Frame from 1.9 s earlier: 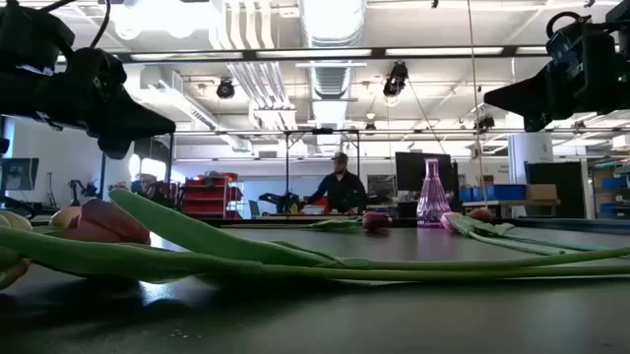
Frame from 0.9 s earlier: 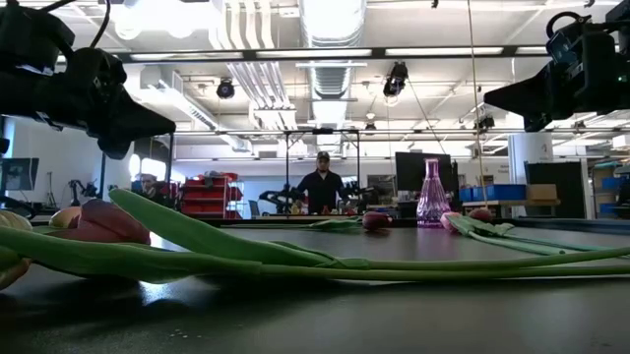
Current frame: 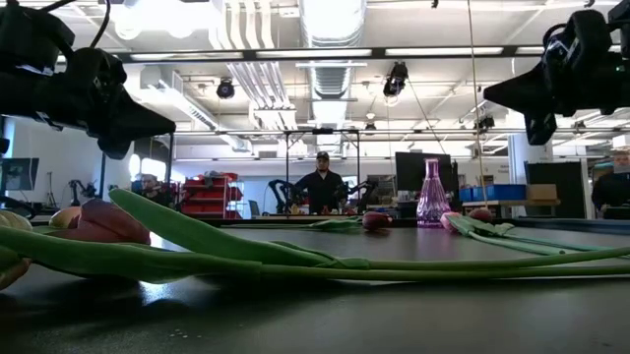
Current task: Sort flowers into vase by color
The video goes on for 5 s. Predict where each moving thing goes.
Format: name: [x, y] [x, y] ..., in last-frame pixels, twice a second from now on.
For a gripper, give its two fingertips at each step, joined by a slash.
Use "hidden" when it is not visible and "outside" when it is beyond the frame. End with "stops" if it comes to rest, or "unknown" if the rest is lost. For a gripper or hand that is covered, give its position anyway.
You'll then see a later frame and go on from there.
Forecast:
pink tulip: [489, 236] [489, 236] [489, 236] [489, 236] [460, 232] [447, 219] [431, 158] [415, 97] [522, 30] hidden hidden
dark purple tulip: [333, 224] [333, 224] [333, 224] [333, 224] [333, 224] [330, 224] [319, 224] [308, 224] stops
dusky red tulip: [512, 233] [512, 233] [512, 233] [512, 233] [480, 229] [481, 230] [496, 230] [511, 230] [517, 230] stops
robot's right gripper: [483, 103]/[483, 103] [480, 93]/[480, 94] [478, 150]/[489, 160] [483, 211]/[508, 215] [453, 212]/[475, 213] [433, 224]/[451, 224] [437, 232]/[447, 232] [398, 159]/[399, 159] outside outside outside

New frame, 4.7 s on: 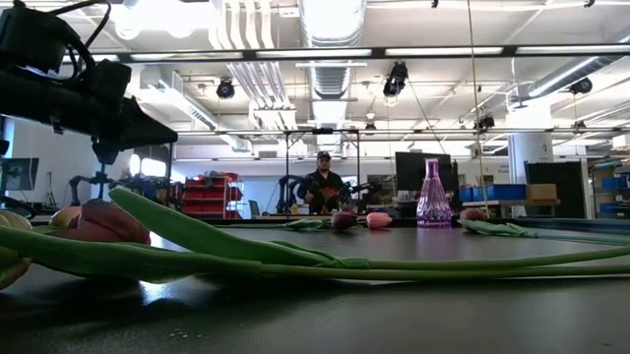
pink tulip: hidden hidden hidden [531, 25] [474, 41] [416, 58] [406, 73] [408, 89] [409, 107] [408, 129] [408, 130]
robot's left gripper: [178, 141]/[178, 141] [178, 142]/[178, 142] [178, 141]/[178, 141] [178, 145]/[178, 145] [179, 144]/[179, 144] [179, 144]/[179, 144] [179, 144]/[179, 144] [179, 145]/[179, 145] [179, 146]/[179, 146] [181, 146]/[181, 146] [195, 118]/[195, 118]
robot's right gripper: outside outside outside outside [381, 1]/[381, 1] [394, 44]/[394, 44] [406, 70]/[406, 70] [405, 88]/[405, 89] [409, 103]/[413, 103] [433, 98]/[440, 99] [447, 62]/[456, 69]

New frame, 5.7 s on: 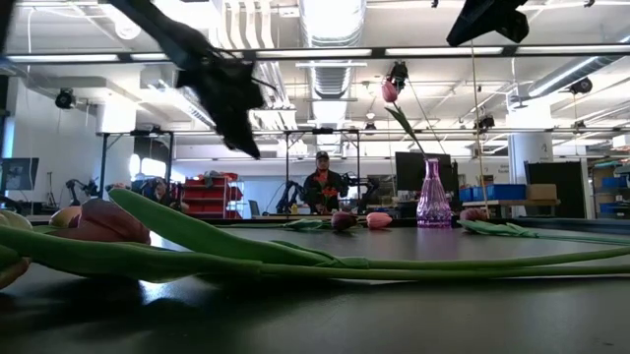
dark purple tulip: [303, 224] [303, 224] [303, 224] [303, 225] [306, 211] [305, 150] [285, 64] [258, 34] [258, 25] [269, 20] [280, 15]
robot's left gripper: [259, 157]/[259, 157] [286, 192]/[283, 189] [295, 212]/[291, 211] [295, 221]/[291, 221] [292, 227]/[292, 227] [309, 144]/[309, 144] [296, 52]/[296, 52] [260, 9]/[260, 9] outside outside outside
robot's right gripper: [450, 42]/[451, 44] [450, 42]/[451, 44] [450, 42]/[451, 44] [450, 42]/[451, 43] [451, 42]/[451, 43] [444, 10]/[445, 12] [411, 1]/[411, 3] [350, 1]/[351, 3] outside outside outside

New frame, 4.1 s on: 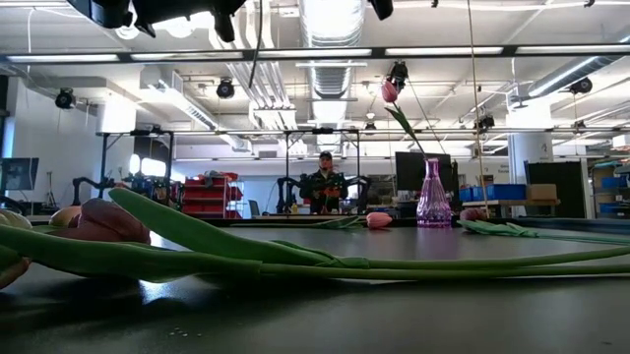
dark purple tulip: [260, 24] [271, 19] [282, 14] [293, 10] hidden hidden hidden hidden hidden hidden hidden

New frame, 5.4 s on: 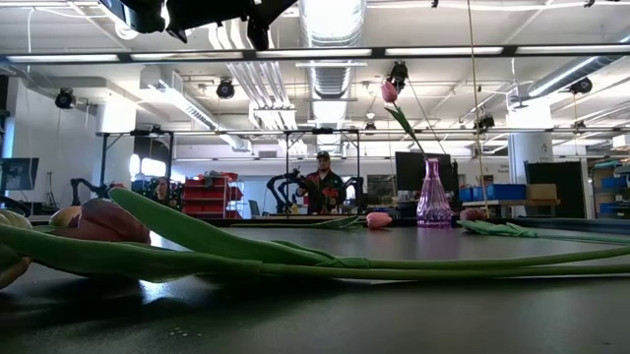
robot's left gripper: outside outside outside outside [289, 12]/[289, 12] [216, 53]/[216, 53] [153, 52]/[153, 52] [74, 87]/[74, 87] [6, 136]/[9, 135] [8, 208]/[40, 200] [33, 233]/[61, 226]
robot's right gripper: outside outside outside outside outside outside outside [455, 16]/[455, 16] outside stops

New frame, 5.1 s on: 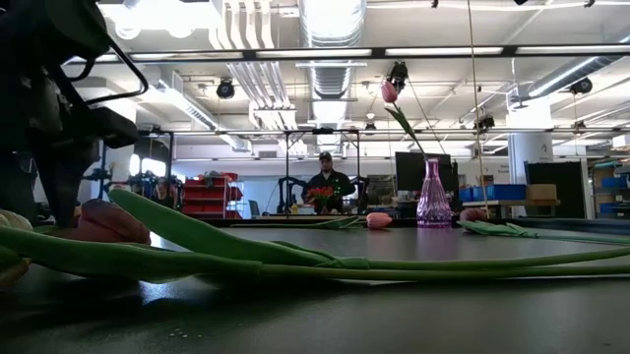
peach-pink tulip: [51, 227] [69, 175] [86, 122] [165, 79] [283, 42] [384, 14] [407, 8] [414, 10] [452, 12] [423, 59] [413, 83]
robot's left gripper: [33, 234]/[60, 228] [55, 227]/[56, 227] [102, 130]/[103, 130] [181, 39]/[181, 39] [301, 12]/[301, 12] outside outside outside [398, 19]/[400, 8] [358, 34]/[360, 27] [282, 36]/[285, 30]
robot's right gripper: outside outside outside outside outside outside outside outside outside [413, 54]/[414, 54] [404, 75]/[404, 75]

